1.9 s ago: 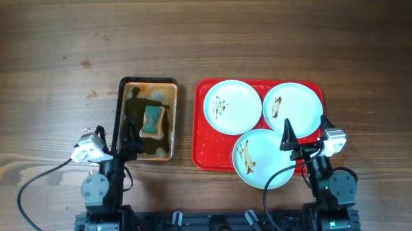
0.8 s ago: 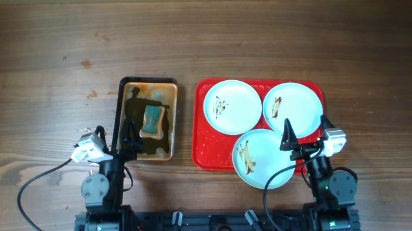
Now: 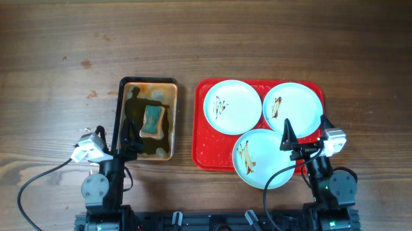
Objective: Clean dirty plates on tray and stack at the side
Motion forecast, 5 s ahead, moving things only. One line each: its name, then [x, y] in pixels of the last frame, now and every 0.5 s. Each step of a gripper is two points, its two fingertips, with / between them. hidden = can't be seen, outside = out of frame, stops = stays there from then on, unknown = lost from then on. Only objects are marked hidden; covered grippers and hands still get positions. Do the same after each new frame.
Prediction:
green and orange sponge: [153, 122] [154, 122] [154, 122] [154, 122] [154, 122] [154, 122] hidden hidden hidden [126, 121] [126, 121]
metal pan of soapy water: [145, 119] [145, 119] [145, 119] [145, 119] [145, 119] [145, 119] [139, 119] [129, 118] [119, 118] stops
robot's left gripper: [101, 127]/[130, 120] [115, 117]/[146, 112] [114, 123]/[142, 113] [151, 112]/[151, 112] [177, 117]/[177, 117] [183, 123]/[183, 123] [176, 118]/[176, 118] [160, 114]/[160, 114] [163, 107]/[170, 108] [118, 109]/[132, 108] [109, 115]/[132, 116]

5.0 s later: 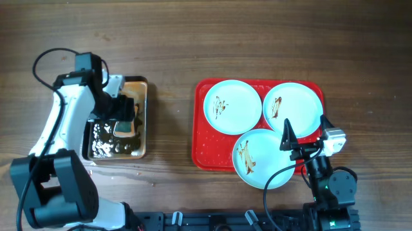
green and orange sponge: [126, 121] [126, 121] [127, 118] [128, 119] [129, 119] [129, 119] [130, 119] [130, 118] [130, 120] [121, 107] [124, 110]
robot's left gripper: [109, 115]/[132, 116] [117, 118]/[135, 117] [123, 110]/[142, 110] [121, 122]/[141, 121] [119, 128]/[136, 126] [119, 129]/[136, 127] [127, 129]/[129, 129] [119, 120]/[136, 119] [128, 122]/[128, 122] [121, 105]/[122, 105] [126, 115]/[127, 115]

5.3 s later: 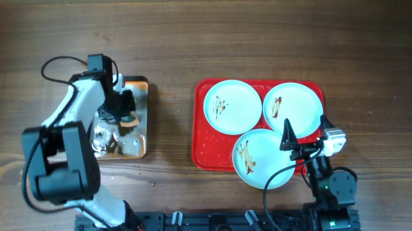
green and orange sponge: [128, 114] [122, 107] [122, 105] [123, 105] [123, 105] [123, 105] [131, 102] [140, 99] [158, 98] [173, 99] [178, 100]
red tray: [259, 126] [259, 126] [259, 126] [259, 126] [259, 126] [256, 126] [252, 126] [249, 127] stops
light blue plate: [232, 107] [232, 107] [232, 107] [232, 107] [232, 107] [229, 108] [224, 109] [220, 109] stops
light blue plate: [293, 110] [293, 110] [293, 110] [293, 110] [292, 110] [290, 110] [285, 109] [280, 109] stops
light blue plate: [264, 158] [264, 158] [264, 158] [264, 158] [263, 158] [261, 158] [258, 159] [255, 160] [254, 157] [254, 157] [253, 162]
robot's left gripper: [126, 114]/[127, 114] [121, 106]/[121, 106] [121, 104]/[121, 104] [122, 104]/[122, 104] [122, 103]/[122, 103] [122, 103]/[122, 103] [122, 103]/[122, 103] [141, 100]/[141, 100] [166, 97]/[167, 97] [173, 99]/[173, 99] [174, 101]/[174, 101]
robot's right gripper: [287, 120]/[320, 116] [285, 120]/[314, 119] [289, 129]/[320, 143] [317, 133]/[317, 133] [338, 132]/[338, 132] [323, 125]/[324, 125] [330, 108]/[330, 109] [280, 87]/[307, 98] [236, 127]/[252, 133] [233, 121]/[244, 128] [240, 123]/[242, 124]

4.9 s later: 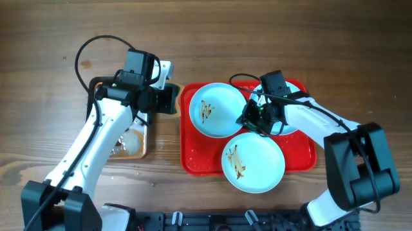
green and orange sponge: [173, 99] [200, 101] [216, 108] [218, 111] [213, 112] [222, 108] [197, 112] [199, 113] [200, 113] hidden hidden
light blue plate: [218, 110] [219, 108] [220, 109] [220, 110] [220, 111] [220, 112] [216, 119] [217, 117] [218, 115] [216, 113] [215, 111]
robot's left gripper: [172, 100]/[172, 100] [196, 103]/[196, 103] [217, 117]/[217, 117] [203, 111]/[203, 111] [211, 116]/[211, 116] [217, 110]/[218, 110] [192, 116]/[193, 116] [211, 134]/[211, 134] [200, 116]/[200, 116] [190, 111]/[190, 111] [190, 103]/[190, 103]
robot's right gripper: [238, 122]/[242, 125] [242, 124]/[242, 124] [242, 125]/[242, 125] [242, 127]/[242, 127] [242, 128]/[242, 128] [242, 128]/[242, 128] [241, 130]/[242, 130] [241, 130]/[242, 130] [242, 130]/[242, 130] [239, 129]/[239, 129] [239, 128]/[239, 128]

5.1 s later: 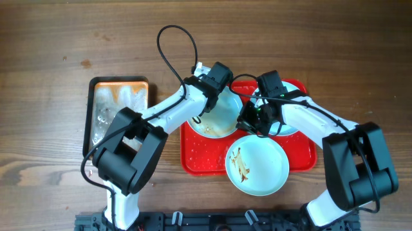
green and orange sponge: hidden [182, 77] hidden hidden [145, 105] [140, 104] [136, 101] stops
light blue plate: [214, 111] [217, 112] [215, 105] [216, 92] [233, 79] [233, 90] [224, 84] [216, 89] [210, 94] [308, 75] [367, 74]
robot's left gripper: [188, 100]/[188, 100] [177, 87]/[177, 87] [153, 86]/[153, 86] [140, 94]/[140, 94] [143, 105]/[144, 105] [133, 104]/[133, 104] stops
robot's right gripper: [239, 127]/[239, 127] [241, 129]/[241, 129] [242, 124]/[242, 124] [243, 98]/[243, 98] [265, 72]/[265, 71] [262, 76]/[263, 76] [241, 71]/[241, 71] [236, 73]/[236, 73] [227, 82]/[227, 82] [292, 71]/[293, 71] [404, 109]/[404, 109]

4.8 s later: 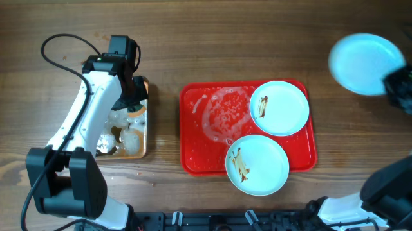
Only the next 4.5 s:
green and orange sponge: [136, 101] [136, 101] [137, 100] [139, 99] [139, 98] [140, 98] [140, 98] [158, 106] [203, 125] [239, 150]
light blue plate: [367, 64] [366, 89] [366, 99] stops
light blue plate: [257, 165] [257, 165] [257, 165] [257, 165] [256, 164] [249, 161] [243, 158] [238, 154] [236, 147] [235, 144]
robot's left gripper: [132, 102]/[132, 102] [133, 101]/[133, 101] [133, 101]/[133, 101] [136, 99]/[136, 99] [136, 98]/[136, 98] [136, 98]/[136, 98] [136, 98]/[137, 98] [137, 98]/[137, 98] [202, 109]/[202, 109] [231, 152]/[231, 152]
robot's right gripper: [385, 89]/[385, 90] [379, 124]/[380, 127] [394, 81]/[409, 107] [290, 126]/[305, 136] [280, 143]/[297, 152] [274, 156]/[288, 167] [269, 151]/[284, 161] [260, 160]/[260, 160] stops

